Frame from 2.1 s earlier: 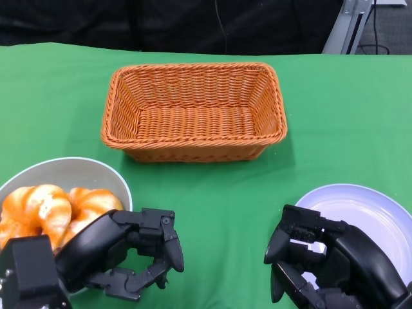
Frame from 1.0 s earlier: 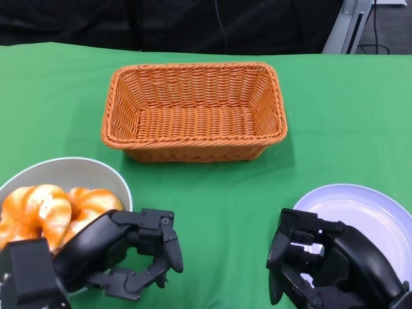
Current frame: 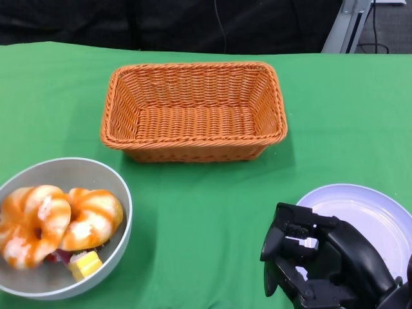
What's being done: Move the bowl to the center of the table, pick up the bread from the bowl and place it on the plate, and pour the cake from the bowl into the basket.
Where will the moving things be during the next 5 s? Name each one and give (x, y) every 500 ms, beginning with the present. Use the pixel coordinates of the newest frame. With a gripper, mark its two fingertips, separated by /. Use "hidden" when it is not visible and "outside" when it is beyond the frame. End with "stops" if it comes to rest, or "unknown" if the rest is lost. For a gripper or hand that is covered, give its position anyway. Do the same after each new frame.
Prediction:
gray bowl: (57, 229) (57, 229) (57, 229) (58, 229) (61, 229) (106, 229) (142, 232) (178, 234) (192, 235) (207, 236) (207, 236)
ring-shaped bread: (34, 225) (34, 225) (34, 225) (35, 226) (37, 227) (86, 227) (122, 232) (157, 236) (173, 238) (188, 240) (188, 240)
ring-shaped bread: (86, 219) (86, 219) (86, 219) (87, 219) (89, 220) (128, 219) (160, 220) (192, 220) (206, 221) (221, 222) (221, 222)
yellow cake slice: (85, 265) (85, 265) (85, 265) (86, 265) (90, 266) (139, 267) (178, 266) (217, 265) (231, 267) (246, 268) (246, 268)
pink cake slice: hidden hidden hidden hidden hidden (67, 252) (105, 257) (144, 261) (157, 262) (171, 263) (171, 263)
purple cake slice: (61, 251) (61, 251) (61, 251) (62, 251) (65, 252) (106, 254) (142, 255) (179, 256) (192, 257) (206, 258) (206, 258)
left gripper: outside outside outside outside (2, 164)/(0, 161) (34, 165)/(24, 151) (72, 177)/(64, 162) (113, 188)/(107, 174) (123, 187)/(115, 171) (132, 186)/(124, 167) (111, 175)/(102, 147)
right gripper: (274, 259)/(262, 260) (271, 258)/(259, 259) (269, 257)/(256, 257) (266, 256)/(253, 256) (264, 254)/(251, 254) (263, 254)/(250, 254) (263, 254)/(250, 254) (263, 254)/(250, 254) (264, 256)/(252, 256) (265, 258)/(253, 258) (269, 258)/(258, 255)

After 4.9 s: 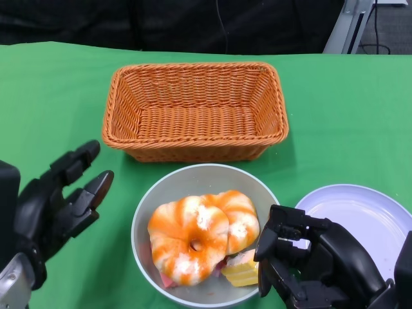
ring-shaped bread: (188, 240) (188, 240) (188, 240) (188, 240) (188, 240) (188, 240) (185, 242) (182, 244) (179, 247) (180, 250) (182, 253)
ring-shaped bread: (221, 222) (221, 222) (221, 222) (221, 222) (221, 222) (221, 222) (218, 223) (214, 223) (211, 224) hidden hidden
left gripper: (111, 172)/(97, 142) (115, 188)/(122, 167) (113, 185)/(123, 180) (113, 182)/(122, 177) (113, 178)/(121, 174) stops
right gripper: (267, 260)/(256, 260) (281, 248)/(268, 234) (243, 270)/(215, 218) (232, 270)/(200, 216) (221, 271)/(186, 214) (209, 272)/(171, 211) (201, 274)/(169, 217) (192, 276)/(167, 223) (184, 278)/(165, 229) (183, 265)/(164, 226) (182, 251)/(163, 223)

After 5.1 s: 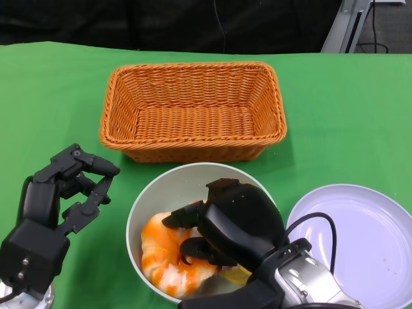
ring-shaped bread: (182, 254) (183, 251) (183, 252) (183, 254) (184, 254) (184, 254) (186, 248) (191, 232) (198, 220) (228, 209) (299, 212)
right gripper: (182, 248)/(163, 222) (185, 247)/(166, 221) (182, 254)/(169, 223) (180, 261)/(171, 226) (180, 262)/(171, 224) (182, 258)/(169, 220) (185, 252)/(166, 208) (191, 237)/(169, 186) (197, 225)/(177, 172) (226, 215)/(208, 160) (297, 219)/(282, 163)

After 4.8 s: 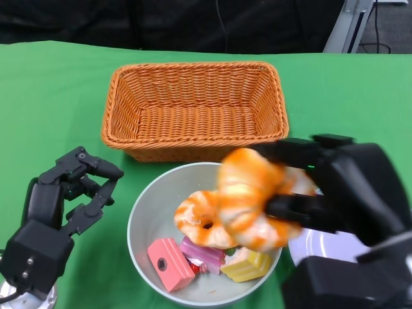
ring-shaped bread: (267, 200) (348, 232) (364, 246) (368, 250) (362, 259) (361, 261) hidden hidden hidden hidden (361, 261)
right gripper: (266, 206)/(248, 148) (344, 239)/(333, 185) (361, 252)/(357, 205) (367, 254)/(358, 207) (370, 257)/(355, 205) (373, 257)/(355, 200) (331, 257)/(310, 198) (278, 258)/(254, 198) (225, 258)/(198, 197) (220, 273)/(195, 207) (213, 276)/(189, 207)

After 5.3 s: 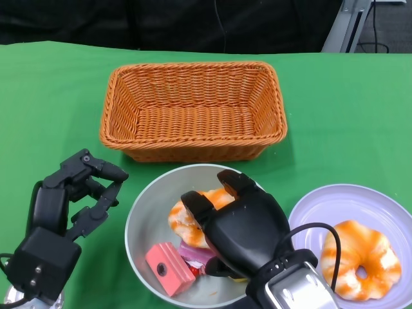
ring-shaped bread: (208, 218) (209, 218) (208, 211) (207, 211) (209, 213) (209, 201) (208, 185) (236, 179) (304, 189) (350, 203) (368, 209)
yellow cake slice: (245, 263) (245, 263) (247, 257) (247, 254) stops
pink cake slice: (171, 268) (171, 268) (173, 260) (172, 261) stops
left gripper: (120, 182)/(127, 177) (120, 183)/(128, 178) (122, 183)/(130, 178) (124, 183)/(131, 178) (124, 183)/(131, 178) (123, 185)/(130, 180) (123, 187)/(130, 182) (122, 186)/(129, 182) (118, 185)/(125, 181) (111, 184)/(118, 179) (108, 184)/(115, 179)
right gripper: (207, 267)/(183, 197) (210, 261)/(191, 195) (209, 254)/(190, 193) (205, 244)/(189, 201) (202, 239)/(190, 207) (208, 221)/(188, 195) (208, 201)/(189, 175) (227, 189)/(219, 161) (294, 195)/(287, 169) (339, 207)/(334, 182) (356, 211)/(353, 187)

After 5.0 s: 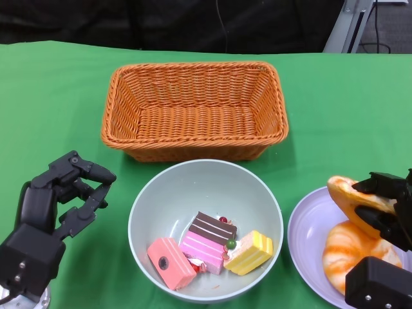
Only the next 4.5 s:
ring-shaped bread: (368, 209) (371, 200) (375, 197) (382, 208) (386, 215) (386, 218) stops
right gripper: (356, 211)/(353, 187) (359, 202)/(356, 178) (363, 201)/(360, 176) (372, 211)/(367, 188) (376, 218)/(372, 196) (377, 222)/(373, 201) (374, 225)/(371, 200) (372, 229)/(370, 199) stops

